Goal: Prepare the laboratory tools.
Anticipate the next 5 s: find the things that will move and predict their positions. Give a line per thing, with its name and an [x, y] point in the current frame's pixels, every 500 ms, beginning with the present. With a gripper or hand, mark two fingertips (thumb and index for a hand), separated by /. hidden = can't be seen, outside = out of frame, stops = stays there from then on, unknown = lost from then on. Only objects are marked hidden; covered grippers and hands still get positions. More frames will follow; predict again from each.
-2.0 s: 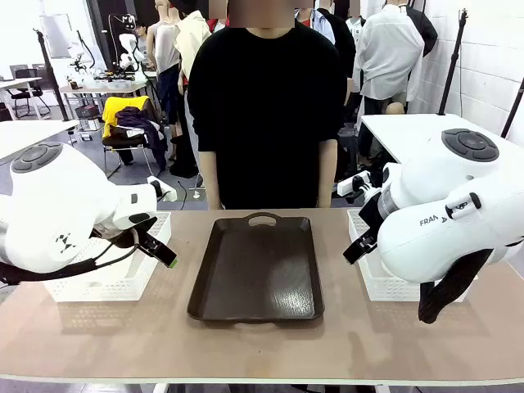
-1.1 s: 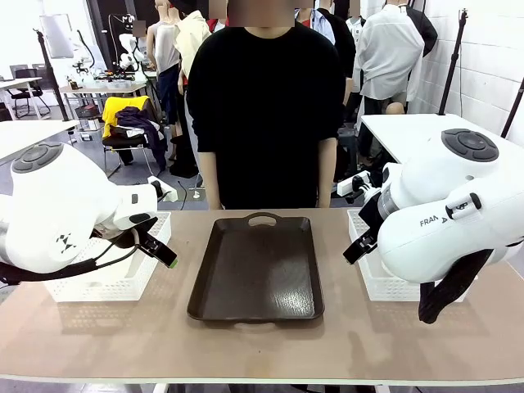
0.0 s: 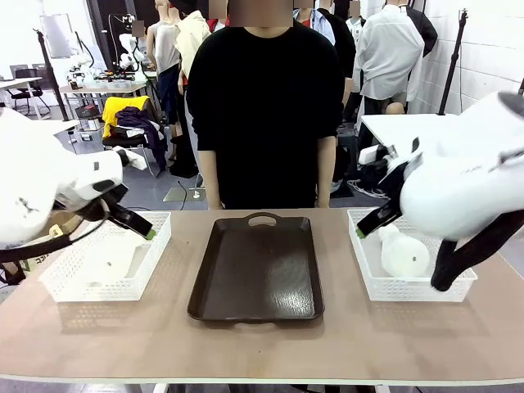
hand on the right: outside outside outside [312, 209]/[319, 216] [312, 199]/[320, 198] [343, 184]/[361, 191] [345, 184]/[372, 203] [347, 186]/[372, 204] [348, 188]/[370, 207] [347, 186]/[367, 206] [340, 181]/[356, 198]
robot's left gripper: [152, 237]/[126, 224] [115, 220]/[94, 220] [84, 205]/[75, 219] [74, 214]/[73, 234] [79, 214]/[80, 236] [76, 206]/[81, 230] [81, 210]/[83, 232] stops
robot's right gripper: [388, 219]/[359, 235] [430, 209]/[411, 207] [451, 219]/[440, 206] [457, 220]/[453, 202] [453, 219]/[453, 198] [449, 222]/[450, 202] [450, 222]/[450, 202] [450, 222]/[450, 202] [450, 222]/[450, 202] [445, 186]/[425, 176] [423, 189]/[390, 192]

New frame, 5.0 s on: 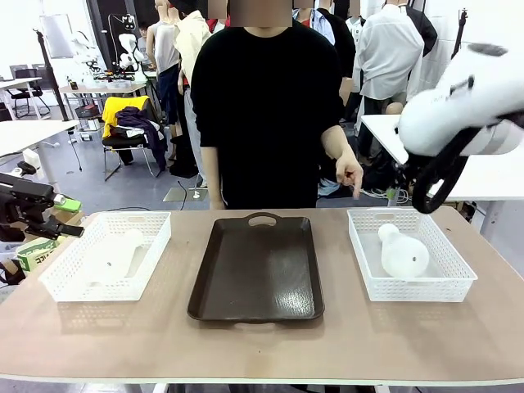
hand on the right: [340, 181]/[356, 198] [323, 204]/[332, 211] outside outside outside outside outside outside outside outside outside
robot's right gripper: [423, 189]/[390, 192] [413, 209]/[380, 213] [411, 225]/[378, 227] [405, 234]/[373, 235] [404, 234]/[374, 235] [401, 237]/[383, 238] stops

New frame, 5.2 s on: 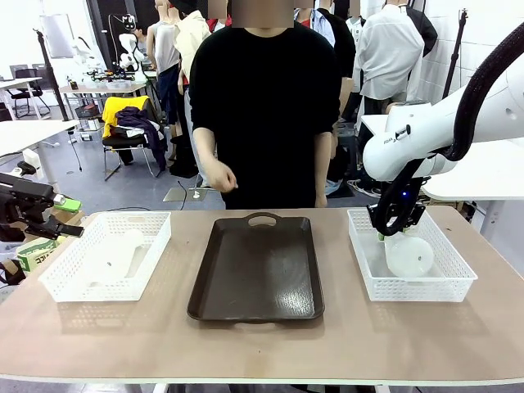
translucent plastic conical flask: [406, 253] [415, 243] [424, 233] [424, 229] [423, 226] [384, 215] [336, 202] [296, 193] [286, 200] [277, 206] [273, 209]
hand on the left: [237, 186]/[231, 188] [241, 190]/[232, 203] [246, 194]/[234, 217] [246, 193]/[234, 218] [245, 191]/[233, 216] [239, 188]/[228, 204] [232, 184]/[223, 190] [226, 180]/[217, 179] [229, 178]/[209, 176] [231, 175]/[201, 172] [232, 174]/[199, 169]
robot's right gripper: [401, 237]/[383, 238] [409, 224]/[390, 225] [417, 210]/[397, 212] [416, 210]/[396, 212] [414, 209]/[395, 211] [376, 166]/[359, 173] [323, 155]/[310, 165] [268, 179]/[258, 192] [252, 194]/[243, 207] stops

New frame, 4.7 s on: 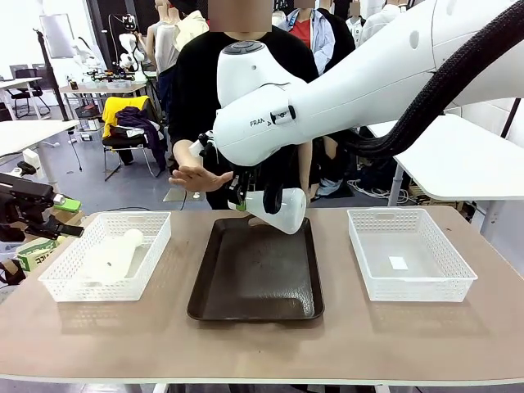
translucent plastic conical flask: [273, 209] [273, 209] [273, 209] [273, 209] [273, 209] [273, 209] [273, 209] [260, 206] [246, 201] [242, 201] [241, 204]
hand on the left: [232, 174]/[197, 171] [232, 173]/[199, 168] [227, 187]/[198, 180] [221, 195]/[197, 190] [216, 197]/[197, 195] [217, 191]/[207, 199] [221, 183]/[220, 202] [223, 185]/[221, 201] [221, 198]/[215, 207] outside outside
robot's right gripper: [250, 195]/[241, 207] [250, 195]/[241, 207] [250, 195]/[241, 207] [250, 195]/[241, 207] [250, 195]/[241, 207] [250, 195]/[241, 207] [250, 195]/[241, 207] [240, 183]/[232, 194] [221, 180]/[216, 191] [227, 175]/[225, 185] [228, 178]/[225, 187]

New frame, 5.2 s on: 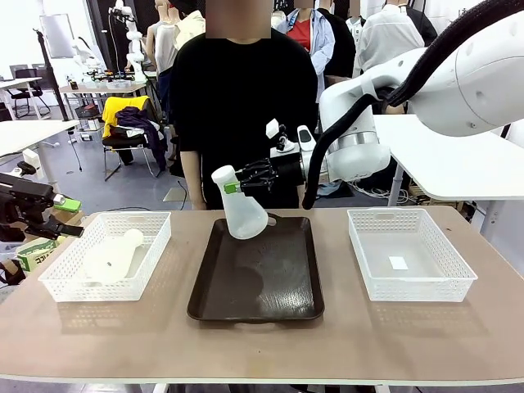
translucent plastic conical flask: [241, 205] [244, 209] [248, 213] [249, 217] [249, 223] [248, 227] stops
robot's right gripper: [229, 179]/[226, 188] [233, 183]/[231, 192] [248, 186]/[247, 194] [245, 189]/[245, 198] [243, 198]/[243, 207] [245, 200]/[244, 208] [250, 196]/[250, 211] [252, 194]/[251, 207] [252, 194]/[252, 207] [252, 193]/[252, 207] [279, 174]/[278, 187]

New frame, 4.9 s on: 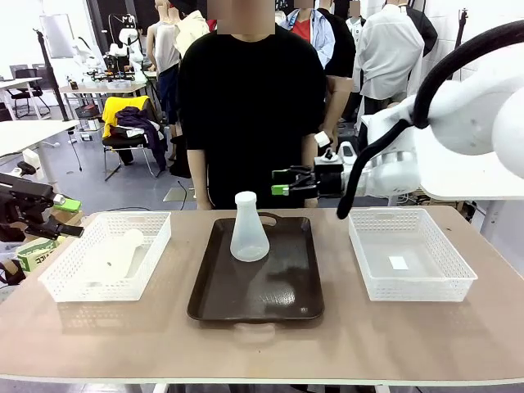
hand on the left: outside outside [208, 201]/[204, 203] [206, 187]/[201, 187] [166, 193]/[134, 203] [168, 192]/[137, 204] [169, 190]/[139, 205] [172, 189]/[143, 205] [176, 189]/[149, 205] [191, 195]/[170, 209] [209, 203]/[196, 213]
robot's left gripper: [78, 210]/[81, 233] [78, 210]/[81, 233] [78, 210]/[81, 233] [78, 210]/[81, 233] [78, 210]/[81, 233] [78, 210]/[81, 233] [78, 210]/[81, 233] [89, 187]/[81, 203] [135, 203]/[108, 203] [141, 226]/[113, 224] [147, 235]/[120, 232]
robot's right gripper: [271, 177]/[270, 190] [325, 174]/[319, 187] [381, 179]/[367, 191] [403, 197]/[386, 206] stops

